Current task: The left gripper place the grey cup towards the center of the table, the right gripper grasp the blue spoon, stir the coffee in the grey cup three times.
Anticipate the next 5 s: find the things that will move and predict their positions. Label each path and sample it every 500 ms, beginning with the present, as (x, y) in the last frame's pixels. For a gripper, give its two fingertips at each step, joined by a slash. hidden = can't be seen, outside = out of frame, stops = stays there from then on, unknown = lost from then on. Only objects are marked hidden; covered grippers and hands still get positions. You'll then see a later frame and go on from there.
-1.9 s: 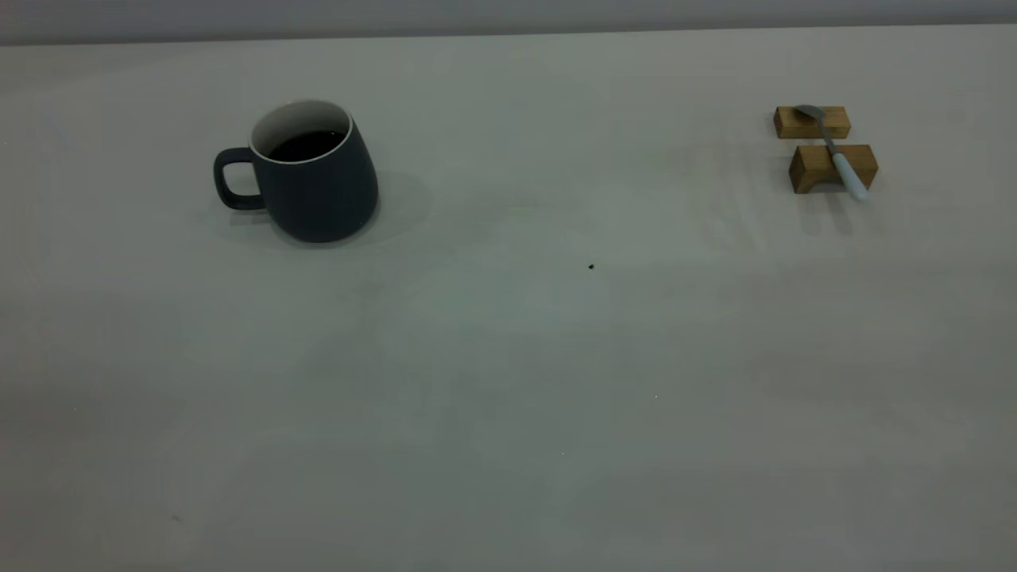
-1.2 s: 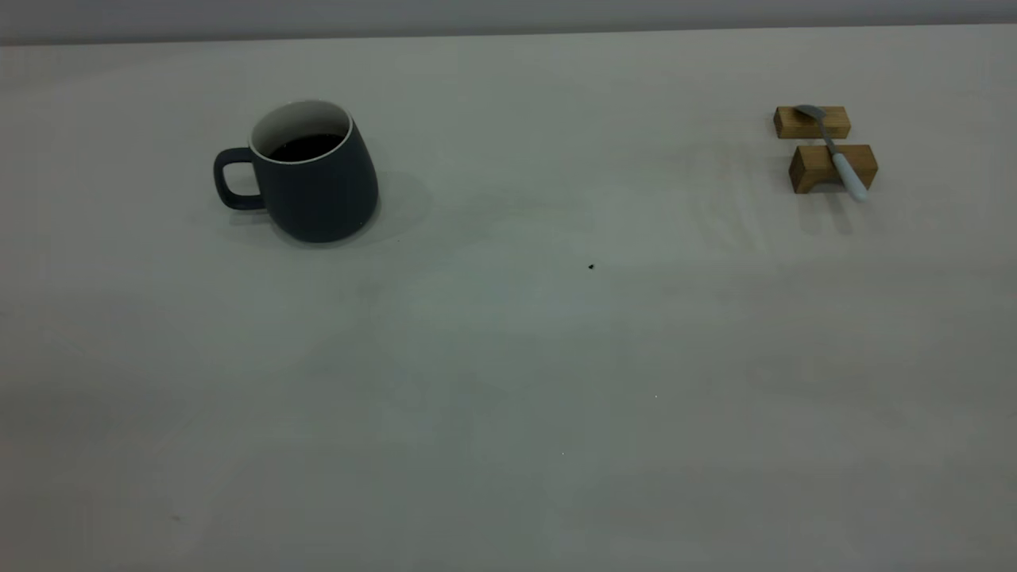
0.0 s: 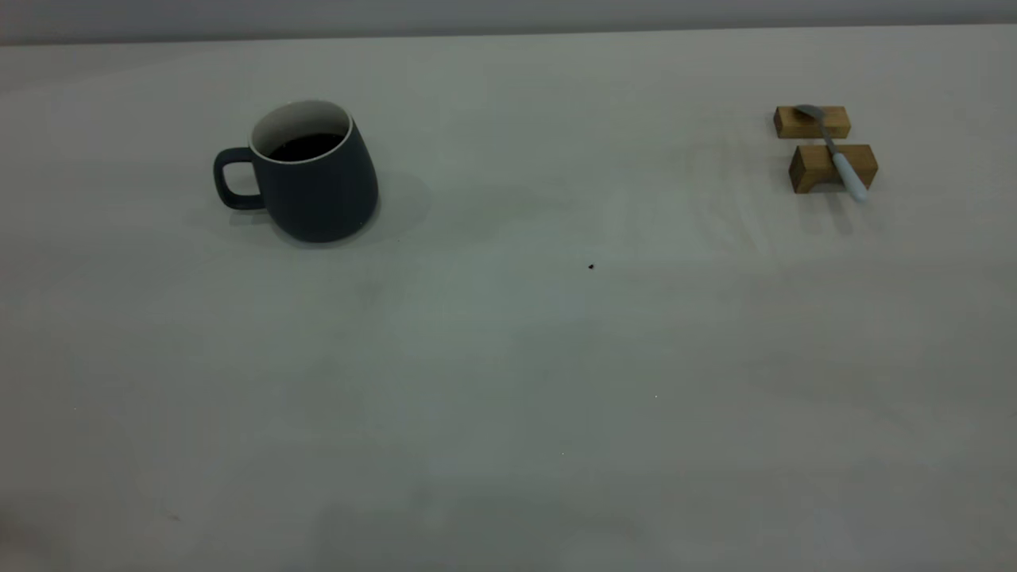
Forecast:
dark grey cup of coffee: (307, 172) (307, 172) (307, 172) (307, 172) (307, 172) (313, 173) (399, 186) (488, 200) (519, 201) (527, 197) (529, 195)
robot's left gripper: outside outside (132, 76)/(143, 118) (196, 119)/(197, 167) (243, 141)/(241, 192) (252, 155)/(250, 174) (329, 166)/(326, 185) (440, 179)/(438, 200) (463, 178)/(462, 199) (467, 168)/(467, 200) (461, 107)/(462, 166)

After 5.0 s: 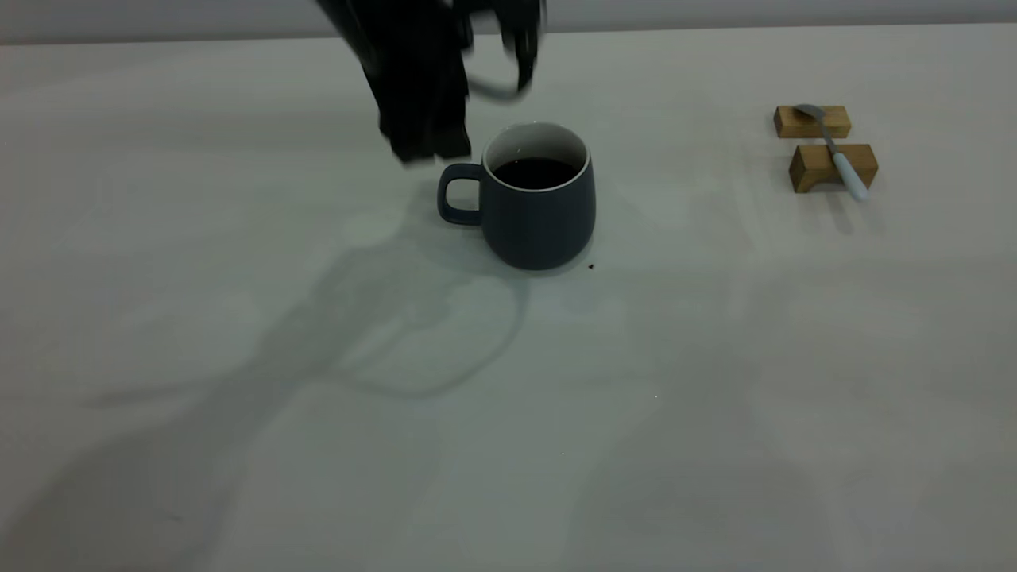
robot's left gripper: (458, 95)/(460, 154) outside outside outside outside outside outside stops
robot's right gripper: outside outside outside outside outside outside outside outside outside outside (992, 42)/outside

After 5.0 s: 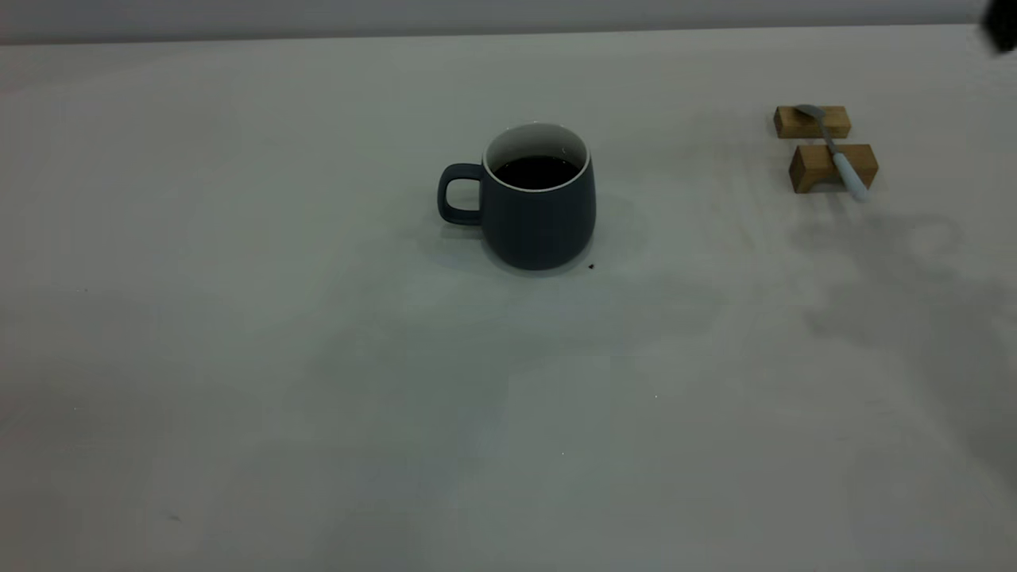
blue-handled spoon: (834, 153) (834, 153) (834, 153) (834, 153) (837, 147) (837, 129) hidden hidden (478, 35) (497, 67) (522, 109)
robot's right gripper: (992, 42)/outside (849, 148)/(923, 133) (803, 183)/(873, 168) (823, 193)/(889, 181) (845, 188)/(864, 185) (833, 133)/(848, 133) outside outside outside (467, 9)/(470, 21) (479, 74)/(481, 85)

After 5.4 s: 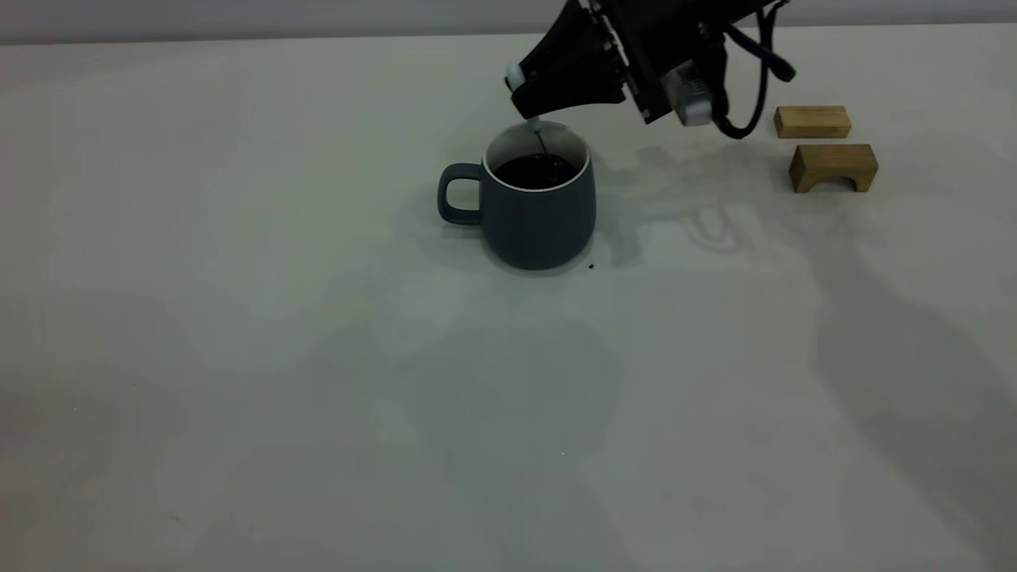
blue-handled spoon: (542, 143) (532, 137) (521, 125) (508, 125) (501, 128) (532, 144) (519, 128) (544, 148) (547, 151) (534, 166) (520, 182)
robot's right gripper: (518, 94)/(522, 107) (512, 90)/(514, 100) (501, 72)/(504, 85) (526, 102)/(528, 110) (481, 76)/(483, 87) (526, 107)/(530, 118) (486, 72)/(487, 81) (521, 106)/(526, 117) (527, 107)/(532, 119) (509, 118)/(524, 148) (559, 112)/(597, 153)

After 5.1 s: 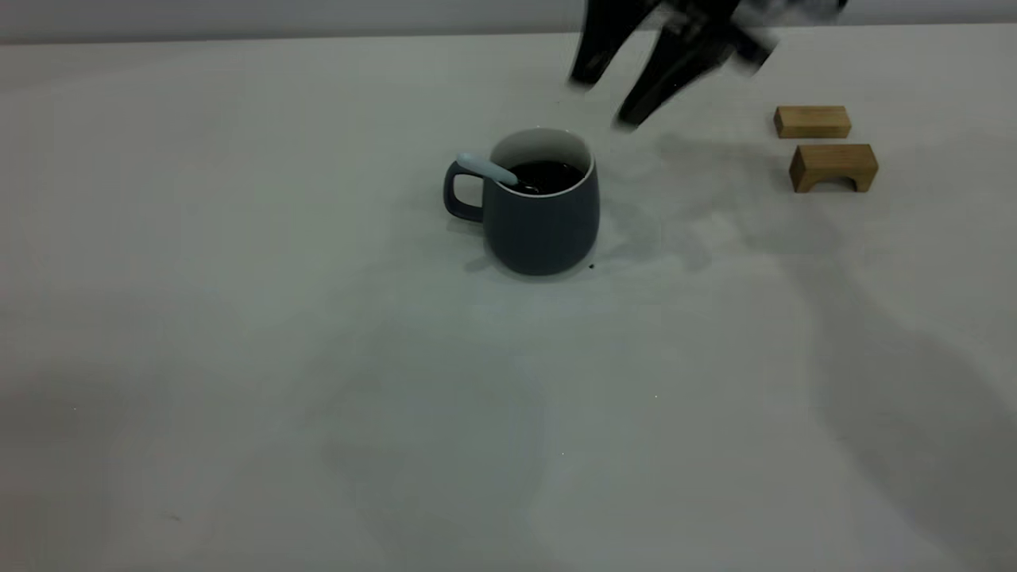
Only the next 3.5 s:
robot's right gripper: (584, 81)/(630, 122) outside outside outside outside outside outside outside

